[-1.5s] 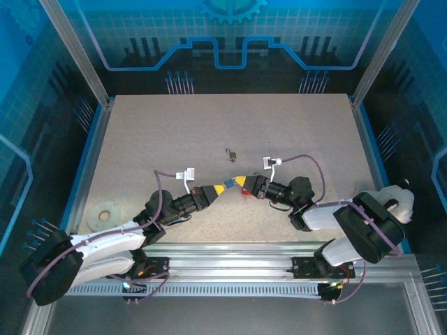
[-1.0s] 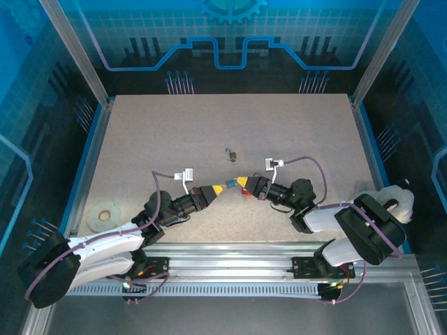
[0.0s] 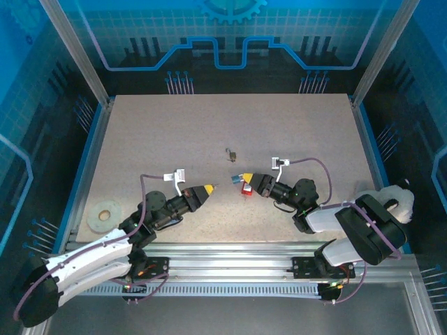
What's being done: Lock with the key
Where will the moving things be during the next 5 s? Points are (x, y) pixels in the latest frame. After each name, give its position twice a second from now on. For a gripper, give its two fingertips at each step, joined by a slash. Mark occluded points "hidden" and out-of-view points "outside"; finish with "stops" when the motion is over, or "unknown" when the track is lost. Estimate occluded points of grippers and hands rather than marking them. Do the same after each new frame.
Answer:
blue padlock: (237, 179) (234, 183) (231, 187) (228, 191) (226, 194) (225, 195) (225, 194) (219, 193) (205, 188) (195, 183) (191, 182)
small silver key: (214, 186) hidden hidden hidden hidden hidden hidden hidden hidden (183, 174) (183, 174)
robot's left gripper: (211, 187)/(211, 187) (189, 176)/(189, 176) (180, 173)/(180, 173) (178, 174)/(178, 174) (180, 174)/(180, 174) (181, 175)/(181, 175) (179, 173)/(183, 172) (168, 165)/(185, 159) (153, 177)/(174, 169) (142, 182)/(161, 170) (142, 184)/(161, 171)
robot's right gripper: (245, 175)/(245, 175) (243, 177)/(243, 177) (238, 181)/(238, 181) (234, 187)/(234, 187) (231, 188)/(231, 188) (231, 190)/(231, 190) (230, 190)/(230, 190) (225, 189)/(225, 189) (208, 183)/(208, 183) (195, 177)/(195, 177) (189, 177)/(189, 177)

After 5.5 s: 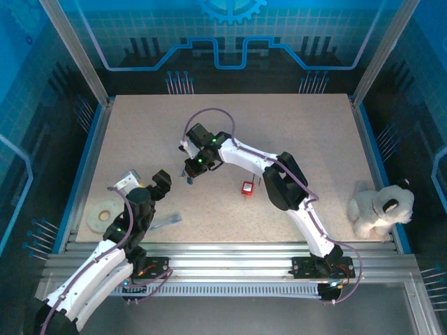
robot's left gripper: (142, 184)/(161, 171) (142, 184)/(161, 171) (143, 184)/(161, 172) (143, 184)/(161, 172) (143, 184)/(161, 172) (142, 185)/(161, 172) (143, 187)/(162, 173) (150, 184)/(170, 171) (154, 182)/(177, 172) stops
robot's right gripper: (189, 174)/(189, 174) (189, 173)/(189, 173) (190, 170)/(190, 170) (190, 170)/(191, 170) (190, 171)/(193, 169) (189, 171)/(203, 161) (200, 161)/(220, 147) (219, 176)/(244, 167) (230, 188)/(255, 184) (237, 193)/(256, 193) (239, 191)/(256, 192)

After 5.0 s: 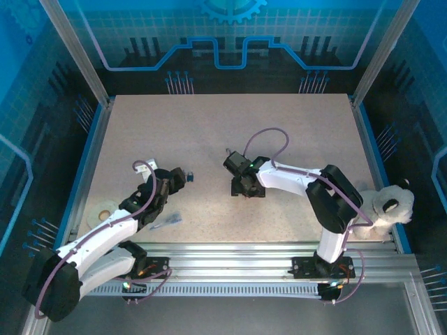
red padlock with key: hidden hidden hidden hidden hidden (233, 170) (223, 182) (217, 189) (214, 193) stops
robot's left gripper: (153, 182)/(176, 172) (153, 182)/(176, 172) (153, 181)/(176, 172) (154, 182)/(176, 172) (155, 181)/(178, 172) (165, 177)/(186, 169) (185, 171)/(200, 166) (198, 173)/(210, 168) (205, 176)/(216, 171) (206, 176)/(217, 172) (204, 178)/(214, 175)
robot's right gripper: (239, 191)/(256, 192) (242, 191)/(256, 192) (244, 191)/(256, 192) (247, 192)/(255, 192) (247, 191)/(254, 190) (237, 181)/(244, 179) (223, 195)/(228, 191) (219, 199)/(222, 195) (217, 205)/(219, 201) stops

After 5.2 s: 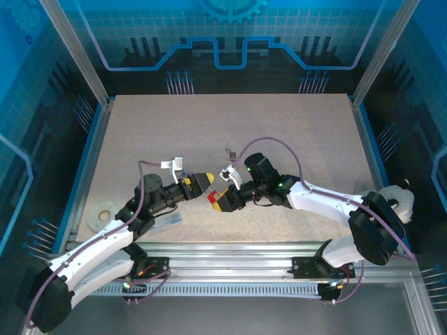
robot's left gripper: (203, 180)/(213, 177) (203, 180)/(212, 179) (203, 182)/(210, 181) (203, 185)/(209, 185) (204, 188)/(208, 188) (205, 189)/(207, 188) (208, 186)/(208, 186) (209, 185)/(209, 185) (209, 185)/(209, 185) stops
robot's right gripper: (215, 205)/(218, 201) (215, 204)/(219, 200) (216, 204)/(219, 200) (216, 204)/(219, 200) (217, 205)/(220, 201) (217, 206)/(220, 201) (217, 203)/(221, 199) (219, 201)/(224, 196) (219, 200)/(224, 194) stops

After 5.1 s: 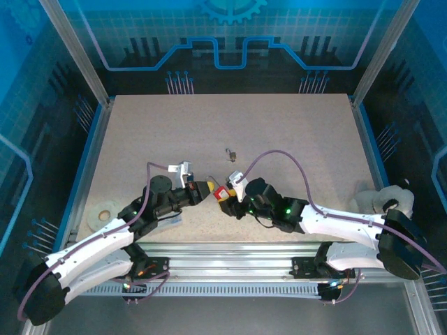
red padlock with key: (219, 191) (220, 189) (221, 188) (225, 177) (230, 164) (225, 174) (221, 182) (219, 184) stops
robot's left gripper: (213, 186)/(213, 186) (213, 185)/(213, 185) (215, 185)/(215, 185) (215, 183)/(215, 183) (210, 203)/(220, 204) (200, 191)/(217, 193) (201, 186)/(218, 185) (205, 188)/(221, 186) (210, 188)/(221, 186) (215, 188)/(222, 187) (218, 188)/(221, 187)
robot's right gripper: (221, 198)/(227, 193) (221, 196)/(228, 191) (222, 196)/(229, 191) (223, 195)/(229, 189) (230, 169)/(238, 166) (224, 185)/(230, 180) (221, 192)/(226, 186) (219, 195)/(224, 188) stops

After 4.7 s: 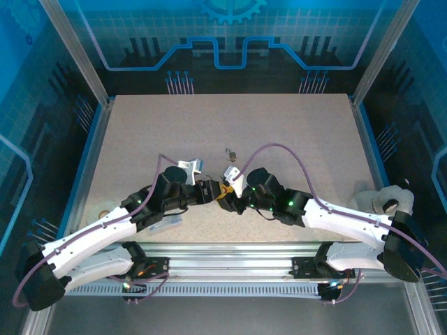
red padlock with key: (217, 186) (217, 186) (213, 181) (210, 176) (210, 171) (218, 162) (227, 155) (228, 156) (232, 157) (233, 160) (235, 161)
robot's left gripper: (216, 188)/(222, 187) (218, 188)/(221, 188) (218, 187)/(221, 187) (209, 175)/(212, 174) (209, 172)/(212, 171) (217, 160)/(220, 158) (227, 155)/(229, 153) (229, 155)/(231, 153) (232, 157)/(234, 154) (234, 158)/(236, 156) (237, 162)/(239, 159)
robot's right gripper: (217, 196)/(222, 189) (218, 196)/(222, 189) (218, 197)/(224, 189) (223, 202)/(238, 179) (243, 185)/(262, 170) (248, 178)/(266, 167) (246, 178)/(262, 169) (246, 178)/(255, 172) (250, 173)/(257, 170) (248, 174)/(254, 171) (248, 174)/(253, 172)

